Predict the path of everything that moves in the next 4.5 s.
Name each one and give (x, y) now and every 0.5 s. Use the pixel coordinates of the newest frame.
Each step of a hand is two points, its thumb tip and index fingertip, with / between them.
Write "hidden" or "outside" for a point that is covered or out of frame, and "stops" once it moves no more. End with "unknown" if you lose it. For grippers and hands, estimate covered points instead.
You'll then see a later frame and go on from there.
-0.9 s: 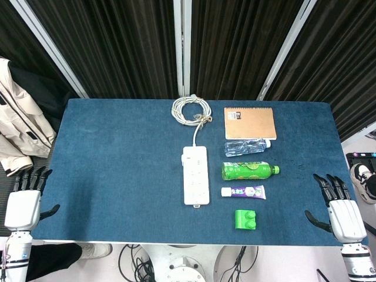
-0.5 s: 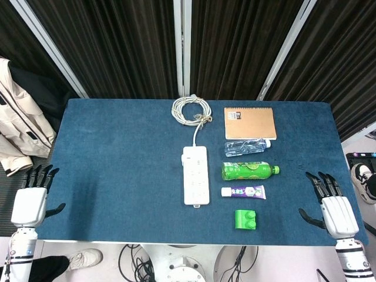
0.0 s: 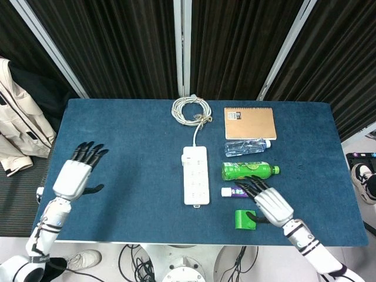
small white charger plug: (188, 159) (188, 159) (187, 160) (187, 161) (188, 160) (190, 157) (192, 154) (190, 154) (169, 142) (140, 127)
left robot hand: (103, 186)/(108, 150) (148, 178)/(161, 147) (173, 176)/(190, 148) (182, 174)/(198, 152) (187, 168)/(197, 153) (190, 165)/(197, 153) (192, 163)/(196, 150) (190, 162)/(193, 148) (169, 149)/(172, 135) (133, 155)/(137, 124)
right robot hand: (247, 213)/(236, 183) (217, 213)/(203, 192) (202, 213)/(189, 197) (201, 214)/(189, 197) (202, 213)/(190, 197) (202, 213)/(190, 196) (202, 213)/(190, 196) (203, 213)/(190, 195) (210, 206)/(199, 187) (258, 197)/(250, 169)

